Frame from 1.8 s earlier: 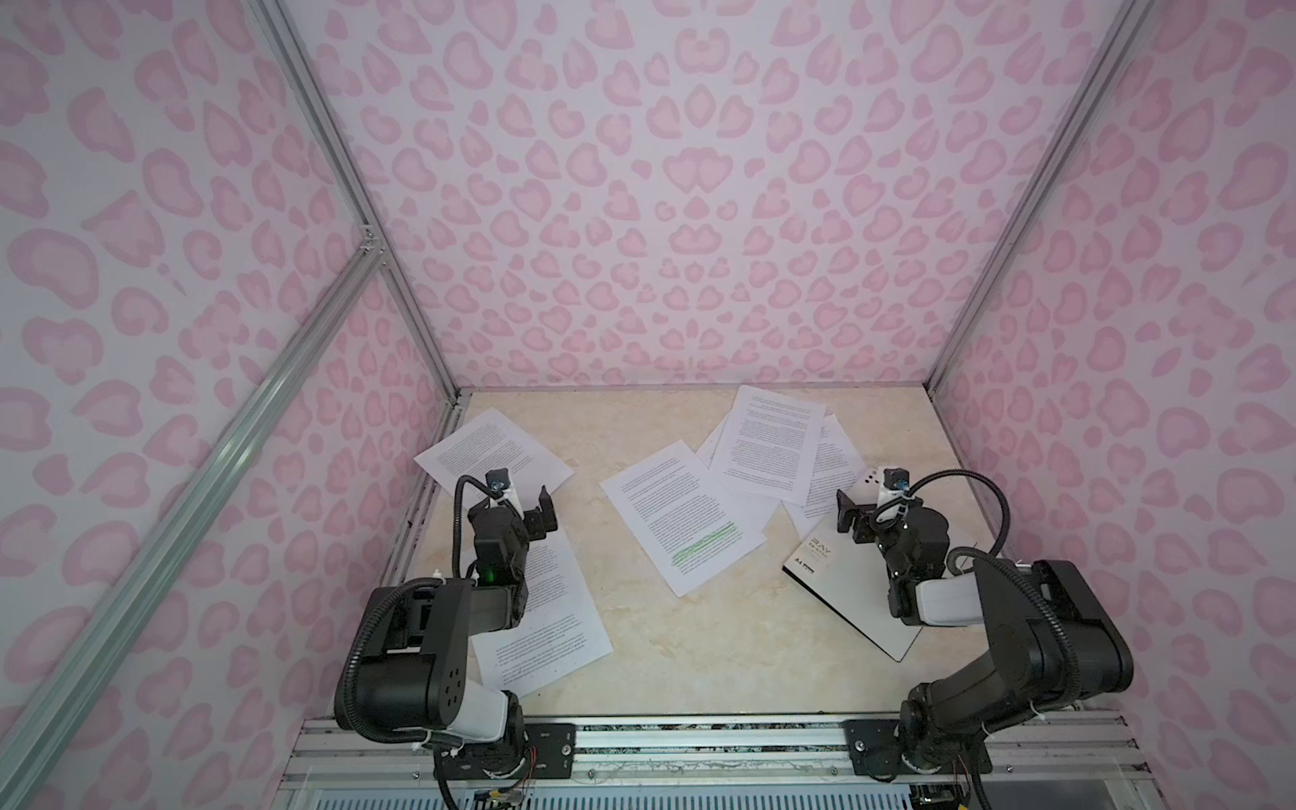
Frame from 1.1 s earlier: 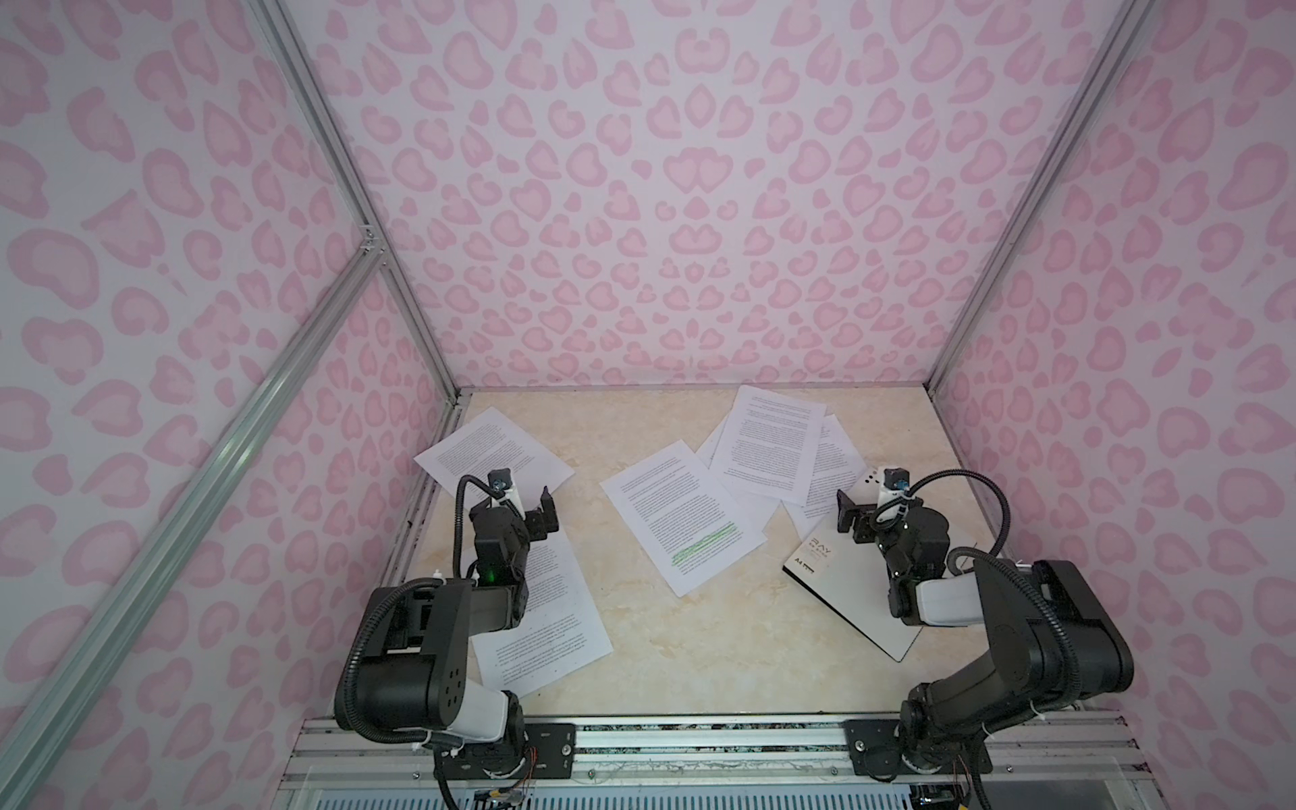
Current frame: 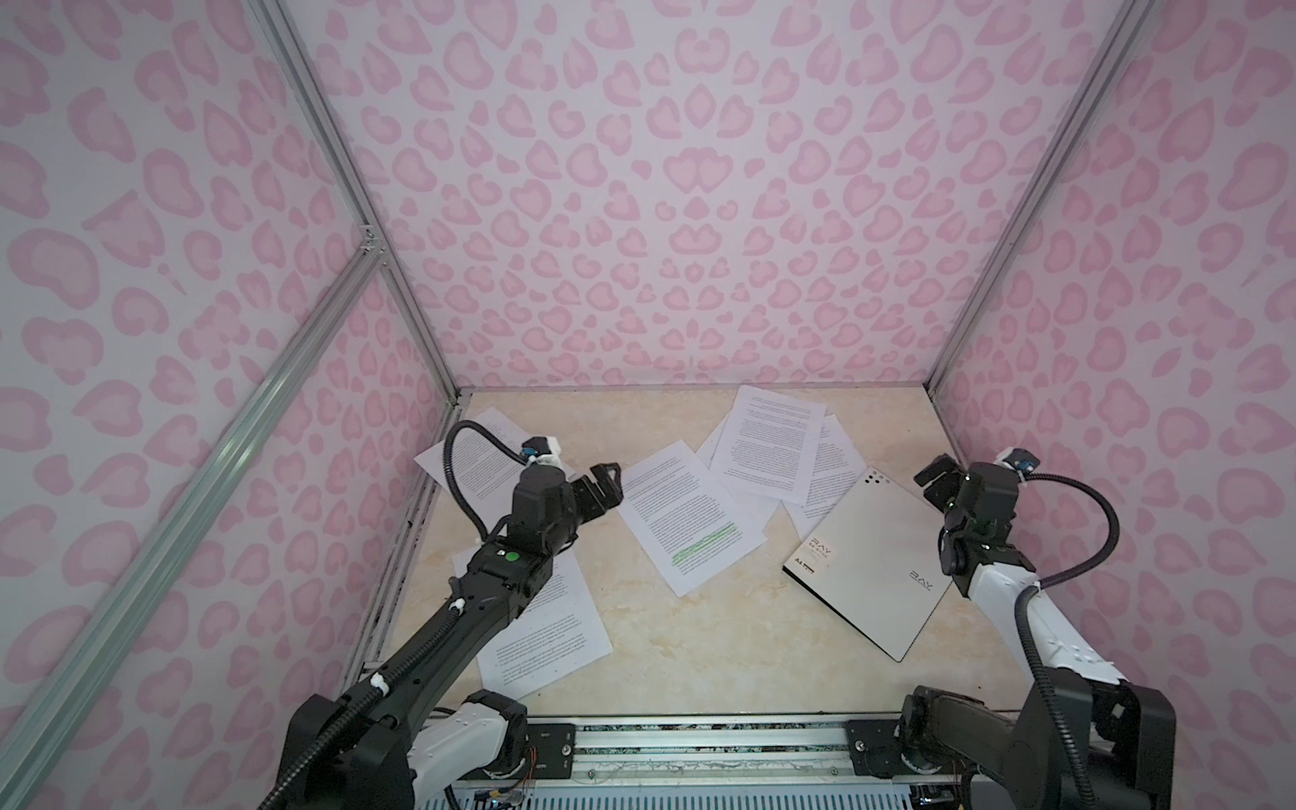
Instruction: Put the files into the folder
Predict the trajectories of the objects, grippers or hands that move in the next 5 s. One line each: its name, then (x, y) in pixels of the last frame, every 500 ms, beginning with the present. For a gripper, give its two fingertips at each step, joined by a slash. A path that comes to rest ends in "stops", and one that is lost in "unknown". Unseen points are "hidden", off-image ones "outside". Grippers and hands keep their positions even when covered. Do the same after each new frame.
beige folder with black interior: (881, 563) (881, 563) (881, 561) (880, 557) (876, 550) (870, 537) (864, 526) (859, 524) (869, 511) (872, 500) (846, 505)
robot's left gripper: (583, 488)/(623, 468) (764, 578)/(797, 560) (798, 593)/(825, 567) (814, 584)/(836, 558) (826, 567)/(830, 561) (825, 544)/(825, 543) (818, 532)/(818, 531) (812, 532)/(812, 530) (811, 536)/(818, 519) (779, 554)/(824, 548) (586, 584)/(630, 564)
robot's right gripper: (937, 461)/(980, 498) (942, 535)/(965, 578) (924, 539)/(944, 580) (920, 541)/(939, 581) (914, 540)/(933, 579) (921, 518)/(948, 557) (907, 521)/(925, 559) (906, 517)/(912, 535) (911, 500)/(912, 501) (922, 469)/(922, 470) (881, 478)/(881, 478)

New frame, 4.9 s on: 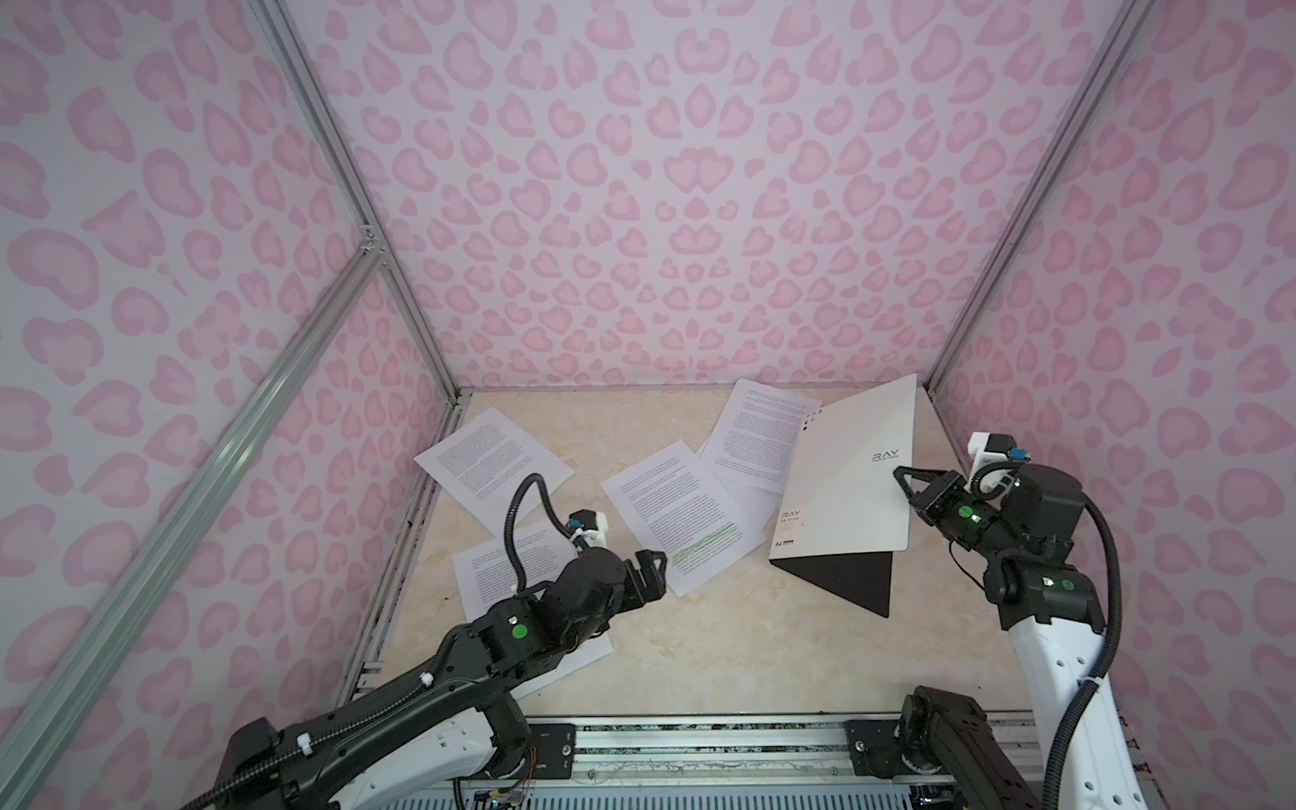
beige folder with black interior: (850, 500) (828, 525) (811, 547) (809, 556) (803, 565) (788, 573) (763, 584) (733, 595) stops
printed paper sheet: (531, 603) (529, 600) (529, 587) (530, 575) stops
robot's left gripper: (615, 571)/(662, 557) (561, 608)/(603, 581) (554, 568)/(592, 539) (568, 510)/(606, 485) (553, 531)/(599, 516) (550, 553)/(597, 545) (542, 545)/(590, 541) (535, 542)/(584, 538) (619, 616)/(657, 605) (609, 627)/(647, 611) (610, 621)/(647, 605)
robot's right gripper: (895, 470)/(896, 470) (846, 497)/(846, 497) (834, 509)/(835, 509) (831, 513)/(832, 513) (816, 532)/(817, 532) (791, 540)/(813, 543) (648, 552)/(686, 546) (633, 521)/(670, 518) (750, 582)/(777, 582) (746, 608)/(764, 608) (737, 615)/(743, 615)

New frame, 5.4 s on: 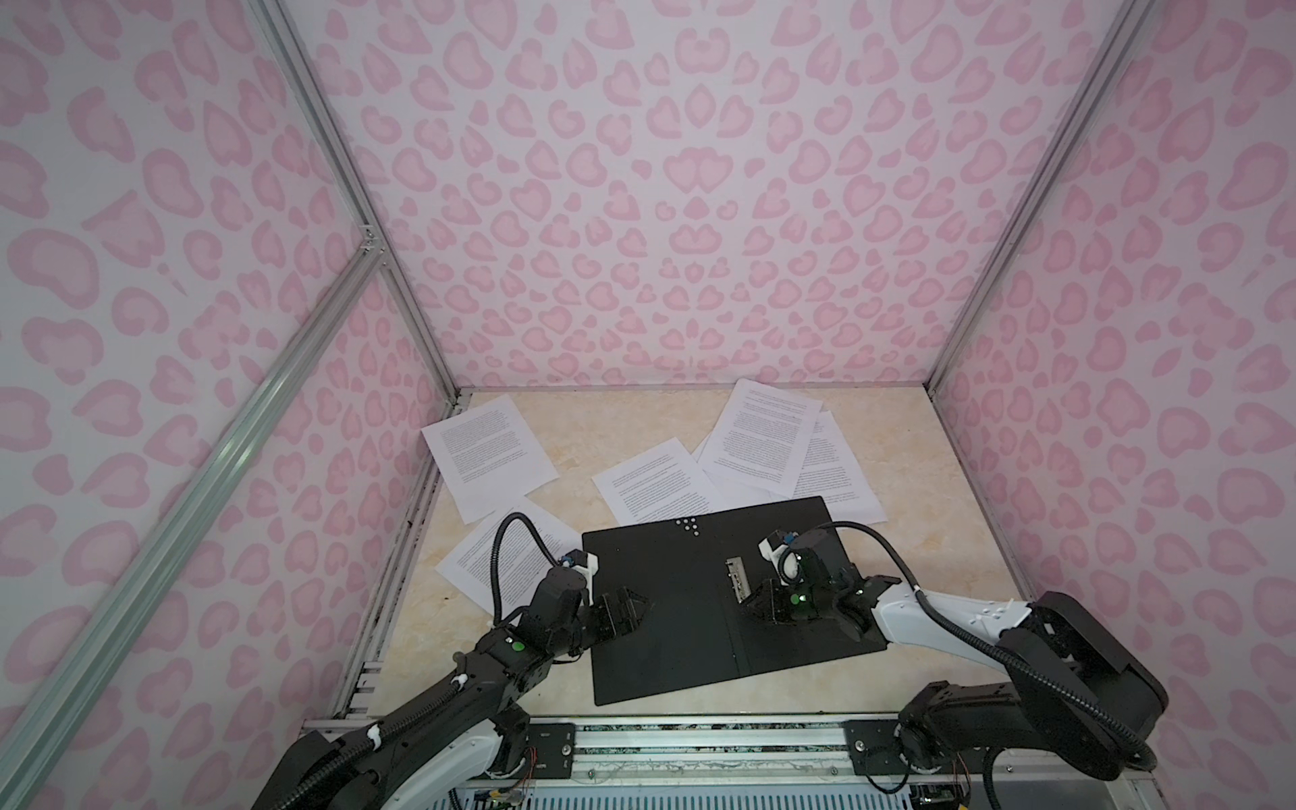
robot's left gripper: (609, 621)/(647, 605) (610, 621)/(647, 605) (610, 619)/(647, 603) (606, 616)/(644, 600) (602, 610)/(641, 593) (602, 606)/(641, 588) (602, 605)/(641, 588) (589, 592)/(630, 574) (526, 660)/(560, 617) (549, 648)/(573, 602) (563, 622)/(569, 592)

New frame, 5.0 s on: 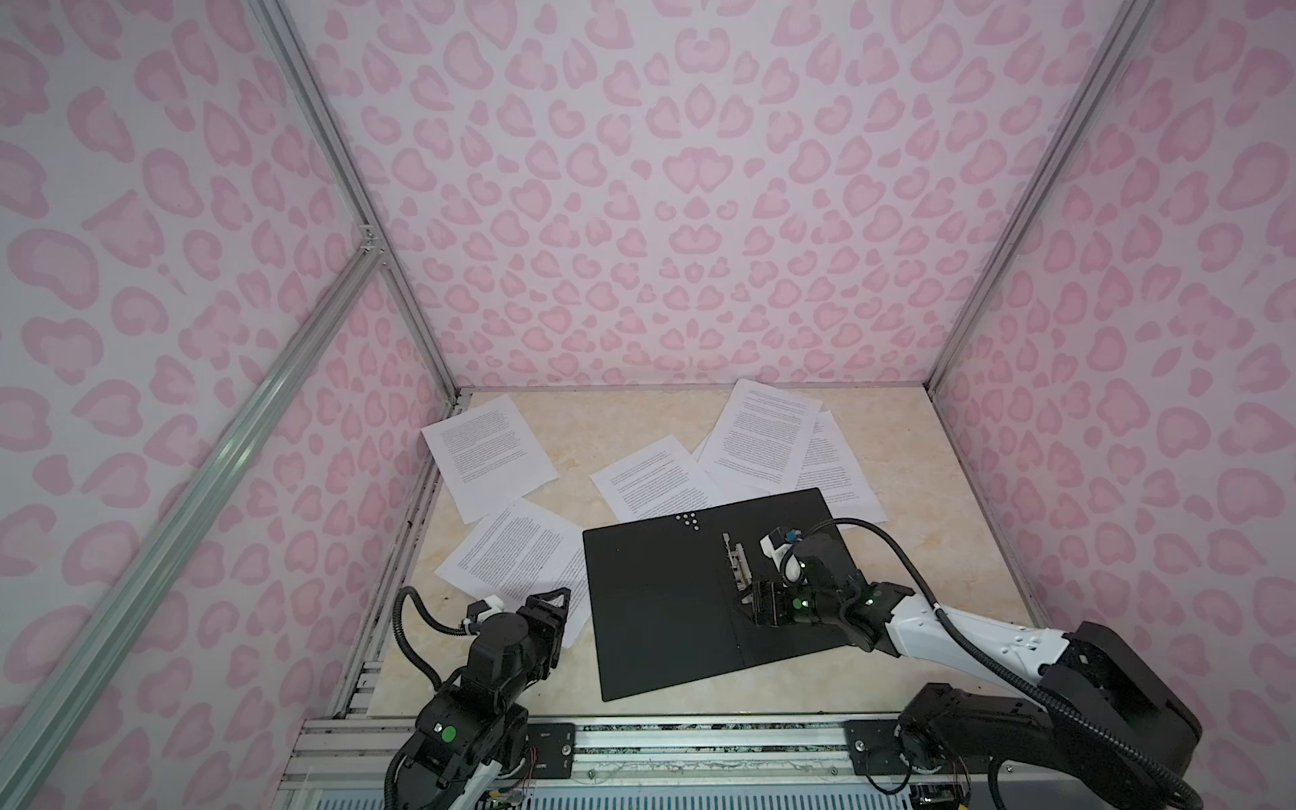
printed paper sheet: (531, 573) (537, 567) (537, 567) (536, 566) (535, 565) (535, 562) (535, 555) (539, 547) (529, 551) (506, 575) (658, 486)
robot's left gripper: (563, 622)/(569, 592) (564, 639)/(580, 601) (548, 648)/(572, 606) (541, 654)/(566, 610) (560, 634)/(575, 590) (572, 623)/(579, 584) (576, 611)/(578, 598) (577, 598)/(578, 596) (568, 604)/(568, 603) (548, 561)/(550, 560) (657, 463)/(659, 463)
robot's right gripper: (732, 603)/(761, 601) (734, 605)/(763, 604) (714, 596)/(743, 594) (646, 583)/(660, 579) (601, 583)/(611, 580) (592, 585)/(600, 583) (593, 585)/(599, 583) (596, 586)/(601, 585) (613, 554)/(630, 552) (715, 513)/(737, 514) (799, 501)/(826, 512)

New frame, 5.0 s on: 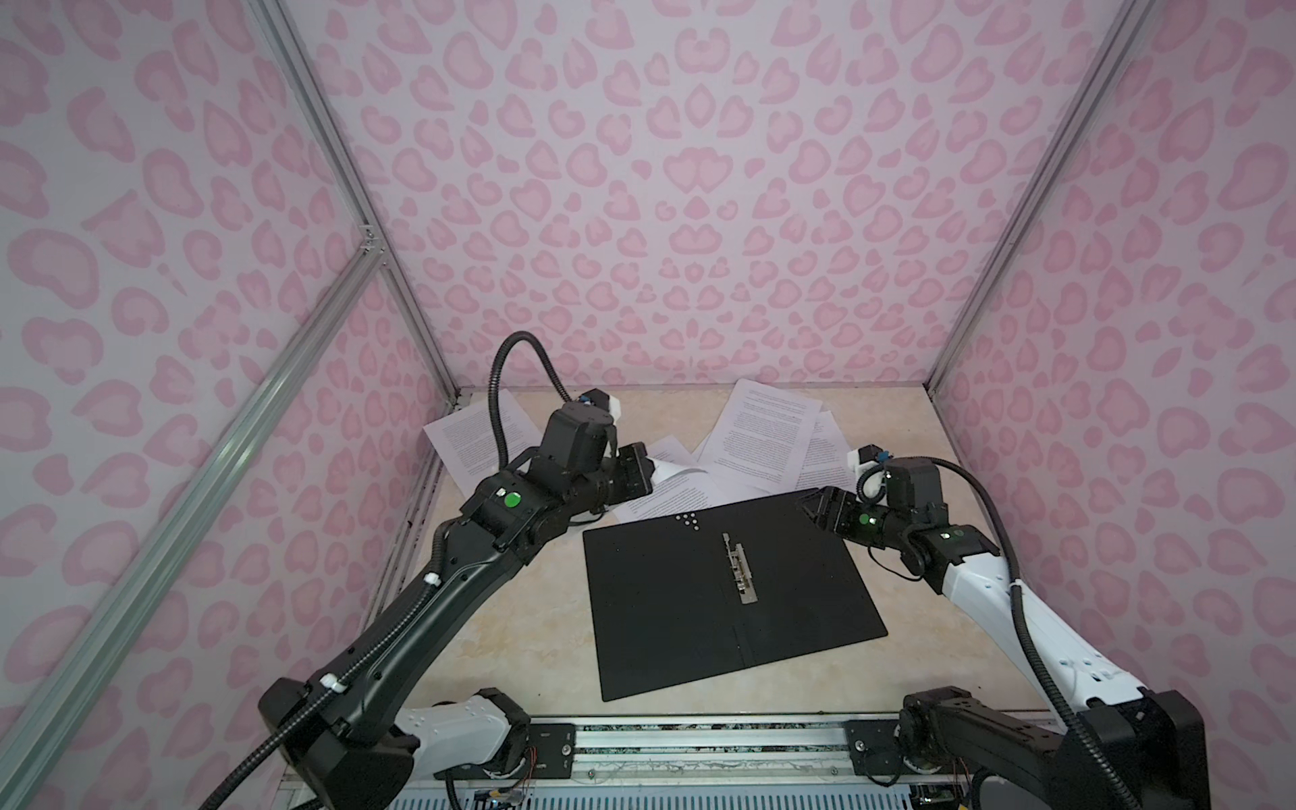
printed paper sheet: (658, 486) (770, 498) (733, 569) (735, 567) (737, 565) (747, 556) (757, 546) (777, 541) (797, 554) (791, 559) (788, 567)
robot's left gripper: (657, 464)/(658, 463) (748, 517)/(749, 517) (699, 639)/(700, 639) (698, 641)/(699, 641) (702, 638)/(704, 638) (705, 637)/(706, 637) (693, 629)/(711, 627) (610, 546)/(658, 549) (547, 540)/(606, 551) (548, 548)/(606, 563) (549, 548)/(607, 563)
robot's right gripper: (799, 501)/(825, 512) (856, 500)/(882, 521) (813, 542)/(840, 561) (778, 566)/(804, 579) (760, 558)/(779, 568) (763, 550)/(775, 557) (775, 552)/(776, 553) (819, 538)/(821, 538) stops

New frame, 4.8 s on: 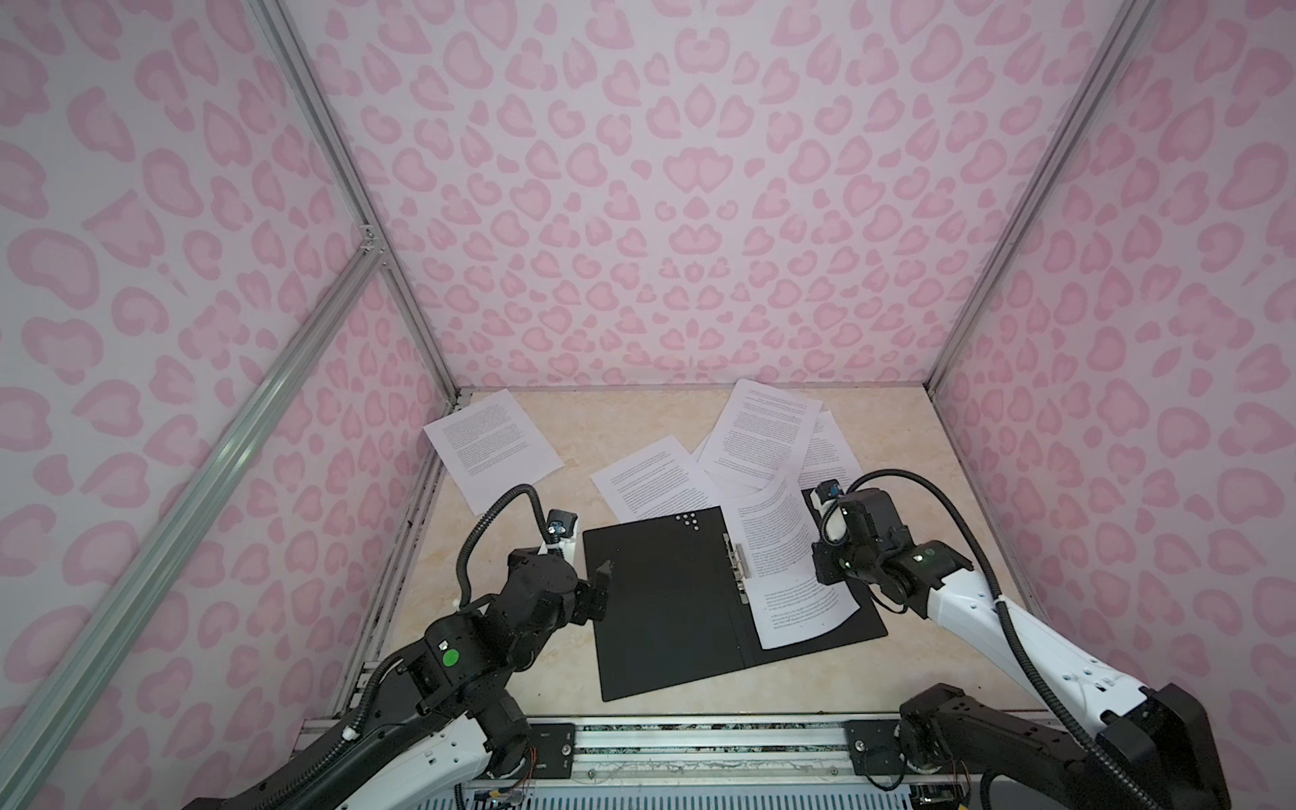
beige folder with black interior: (731, 591) (731, 591) (731, 591) (731, 591) (731, 591) (731, 591) (730, 591) (728, 591) (719, 590) (695, 589) (672, 595)
printed paper sheet: (788, 565) (788, 569) (788, 569) (793, 571) (798, 572) (800, 573) (799, 573) (797, 573) (787, 567) (762, 562) (743, 577)
robot's right gripper: (815, 548)/(816, 548) (816, 552)/(817, 552) (811, 558)/(824, 554) (797, 561)/(844, 549) (809, 533)/(862, 534) (758, 569)/(791, 568) (737, 575)/(755, 573) (734, 574)/(743, 574) (728, 571)/(732, 571) (698, 571)/(701, 571) (674, 579)/(677, 579)

